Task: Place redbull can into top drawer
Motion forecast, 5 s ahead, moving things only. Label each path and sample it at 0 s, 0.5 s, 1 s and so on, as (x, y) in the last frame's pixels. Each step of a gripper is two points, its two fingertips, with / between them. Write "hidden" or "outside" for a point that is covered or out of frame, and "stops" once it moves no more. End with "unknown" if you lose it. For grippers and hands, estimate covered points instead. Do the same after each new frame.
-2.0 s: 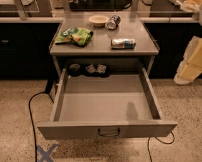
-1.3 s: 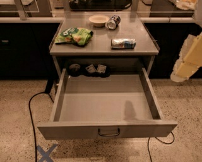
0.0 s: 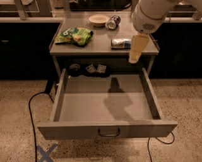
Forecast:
robot gripper: (133, 62)/(132, 56) (128, 55)/(127, 50) (122, 48)/(122, 43) (121, 46)/(121, 40) (119, 43)/(119, 38) (120, 42)/(120, 37) (126, 46)/(126, 39) (129, 48)/(128, 40) (129, 48)/(128, 40) (128, 49)/(127, 41) (125, 51)/(124, 42)

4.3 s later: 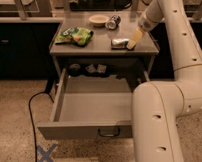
silver and blue Red Bull can: (123, 44) (123, 44) (123, 44) (123, 44) (122, 44) (121, 44) (119, 48) (116, 56) (115, 65) (116, 69) (116, 74)
robot gripper: (129, 48)/(128, 40) (126, 50)/(125, 42) (123, 53)/(122, 43) (121, 54)/(121, 44) (120, 52)/(121, 44) (119, 51)/(121, 43) (117, 53)/(119, 46) (114, 62)/(116, 54) (114, 71)/(115, 62) (115, 75)/(116, 67) (116, 80)/(116, 72)

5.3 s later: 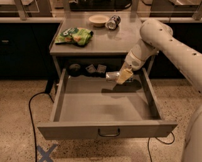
silver and blue Red Bull can: (120, 77) (123, 84) (124, 89) (122, 93) (116, 95) (113, 97) stops
robot gripper: (119, 83)/(119, 75) (122, 90)/(122, 82) (122, 95)/(123, 87) (121, 99)/(122, 90) (116, 101)/(117, 93) (112, 102)/(113, 94) (111, 102)/(113, 94) (111, 103)/(112, 95) (111, 103)/(112, 95) (111, 105)/(112, 95) (111, 108)/(113, 95)

